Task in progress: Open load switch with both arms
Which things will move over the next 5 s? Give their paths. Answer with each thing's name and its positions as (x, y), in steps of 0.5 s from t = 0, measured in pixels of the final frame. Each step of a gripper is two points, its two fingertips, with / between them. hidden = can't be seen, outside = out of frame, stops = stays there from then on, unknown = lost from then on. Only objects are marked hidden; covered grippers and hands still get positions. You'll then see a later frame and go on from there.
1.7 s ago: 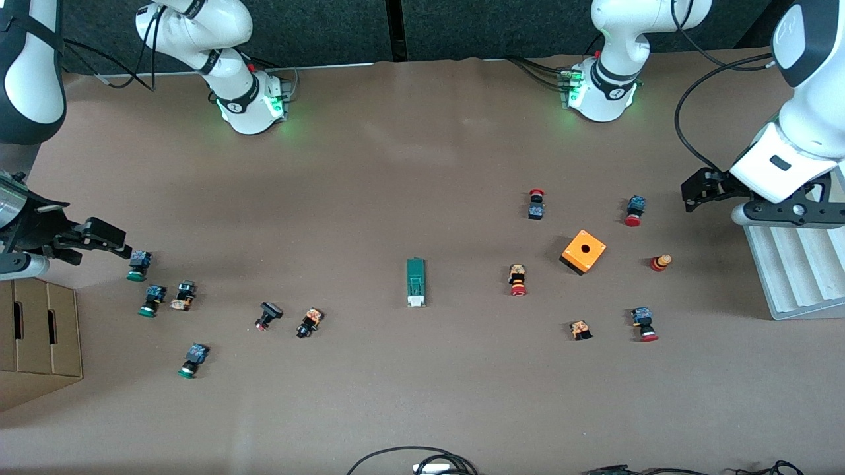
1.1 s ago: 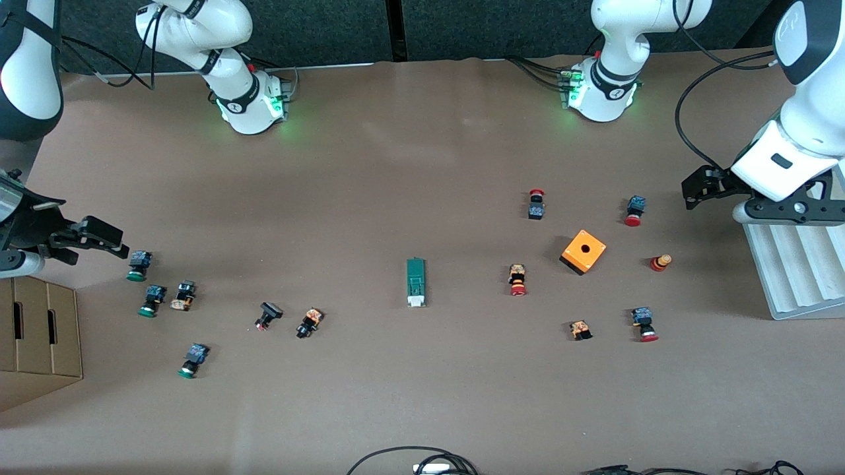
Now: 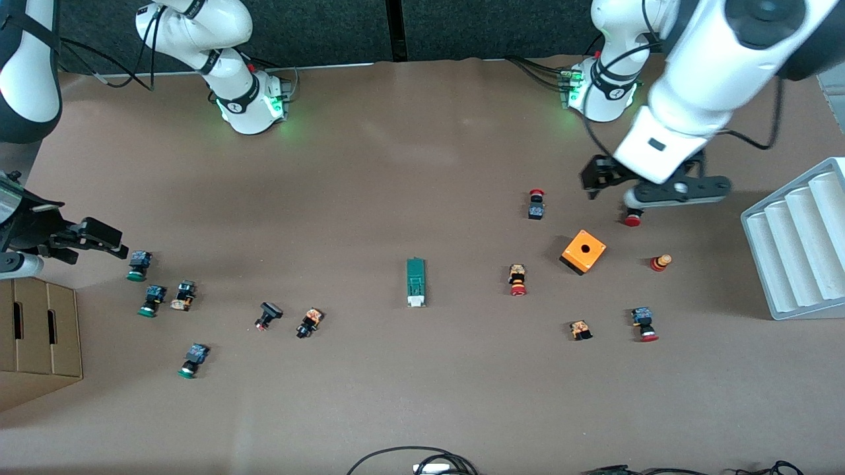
robot's left gripper: (592, 196)/(644, 192) (492, 208)/(539, 202) (442, 220)/(487, 212) (404, 236)/(445, 231) (389, 246)/(427, 240) (384, 246)/(420, 243) (385, 244)/(419, 240) (391, 250)/(425, 246) (393, 258)/(426, 255) (400, 261)/(429, 258) (402, 263)/(425, 261)
robot's right gripper: (78, 260)/(124, 256) (84, 262)/(130, 259) (84, 263)/(130, 260) (85, 263)/(131, 260) (109, 283)/(152, 284) (159, 303)/(199, 314) (235, 297)/(266, 322) (314, 286)/(333, 321) (370, 283)/(372, 322) (408, 281)/(403, 317) (414, 291)/(409, 324)

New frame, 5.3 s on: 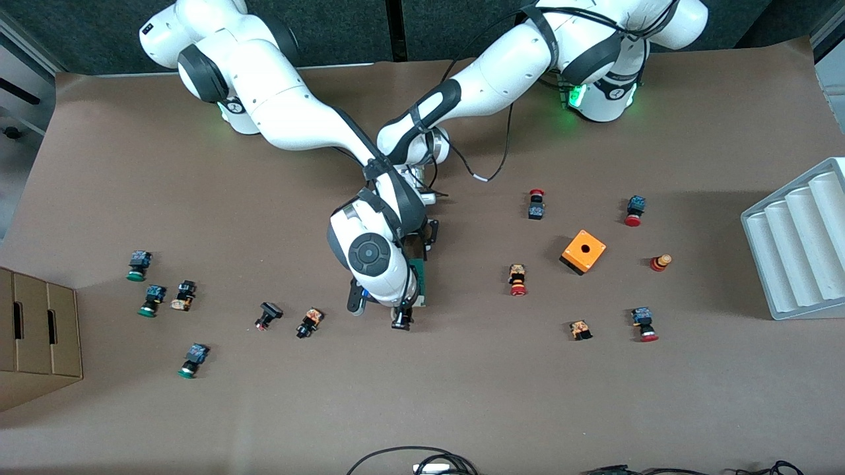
robot's right gripper: (415, 294)/(411, 322) (419, 294)/(414, 317) (417, 291)/(411, 314) (421, 287)/(416, 310) stops

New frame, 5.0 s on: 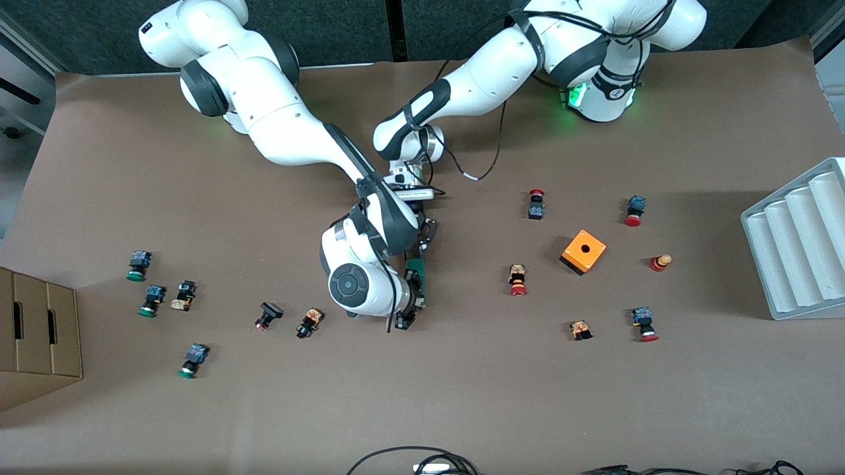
robot's right gripper: (421, 297)/(419, 307) (419, 298)/(418, 304) (417, 293)/(416, 300) (416, 284)/(415, 291) (417, 282)/(416, 290) (419, 277)/(418, 284) (418, 275)/(417, 282) (418, 268)/(418, 275) stops

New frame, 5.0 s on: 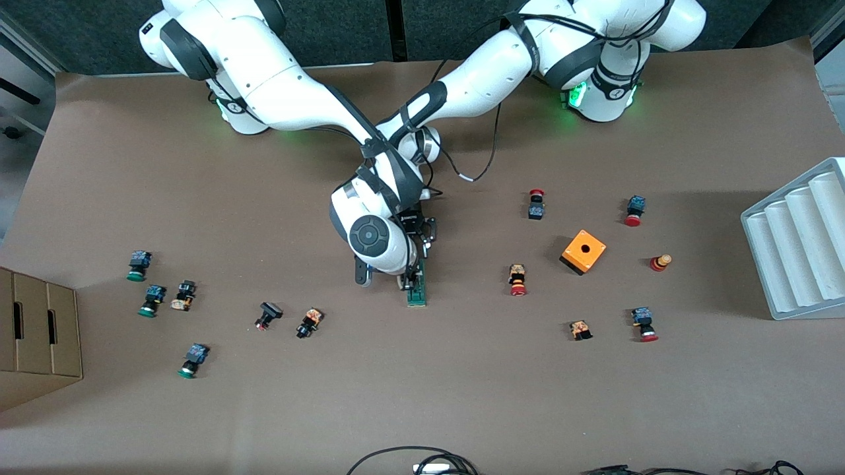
robot's left gripper: (402, 263)/(424, 260) (402, 263)/(424, 260) (402, 263)/(425, 260) (396, 258)/(428, 252) (394, 244)/(425, 242) (404, 233)/(435, 241) (430, 231)/(465, 248) (505, 233)/(551, 244) (630, 254)/(683, 251) (687, 250)/(742, 248) (695, 217)/(751, 215)
robot's right gripper: (416, 264)/(416, 271) (404, 260)/(404, 287) (339, 259)/(355, 293) (221, 266)/(253, 288) (132, 267)/(174, 272) (71, 248)/(121, 243) stops

